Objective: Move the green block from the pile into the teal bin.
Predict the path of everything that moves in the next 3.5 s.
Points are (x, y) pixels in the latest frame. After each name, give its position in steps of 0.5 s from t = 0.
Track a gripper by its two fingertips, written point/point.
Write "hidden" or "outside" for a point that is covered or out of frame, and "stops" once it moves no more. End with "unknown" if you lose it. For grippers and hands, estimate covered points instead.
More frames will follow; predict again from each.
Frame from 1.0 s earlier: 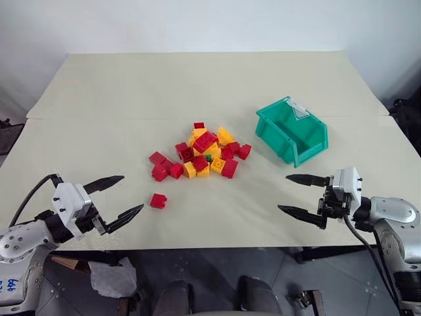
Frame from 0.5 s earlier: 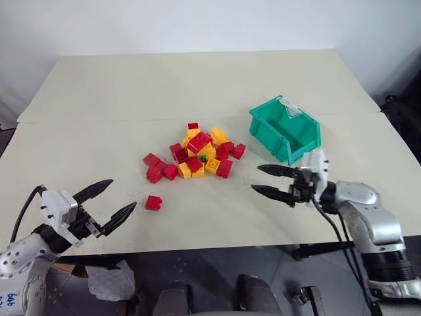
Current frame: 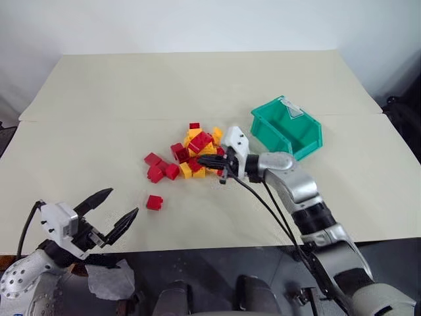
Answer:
green block: hidden (191, 154) (190, 155) (189, 155) (188, 155) (187, 156) (213, 133) (253, 96)
small yellow block: (185, 171) (171, 177) (166, 181) (165, 182) (165, 182) (165, 182) (167, 181) (171, 180)
small yellow block: (199, 171) (193, 172) (196, 178) (203, 184) (203, 184) (203, 184) (206, 184) (209, 184)
small red block: (195, 164) (184, 170) (180, 174) (178, 170) (179, 170) (179, 170) (181, 171) (184, 171)
long red block: (200, 142) hidden (229, 143) hidden (228, 141) (228, 141) (231, 141) (235, 142)
long yellow block: (201, 149) (192, 138) (193, 141) (192, 142) (191, 140) (191, 140) (195, 141) (199, 141)
left gripper: (113, 188)/(139, 208) (123, 182)/(148, 203) (127, 179)/(152, 199) (126, 179)/(151, 199) (127, 179)/(152, 198) (128, 178)/(153, 197) (144, 171)/(167, 193) (167, 162)/(186, 189)
right gripper: (198, 158)/(197, 161) (194, 146)/(193, 149) (186, 160)/(184, 164) (194, 152)/(190, 162) (192, 148)/(184, 163) (189, 148)/(180, 164) (217, 125)/(205, 139) (259, 87)/(243, 101)

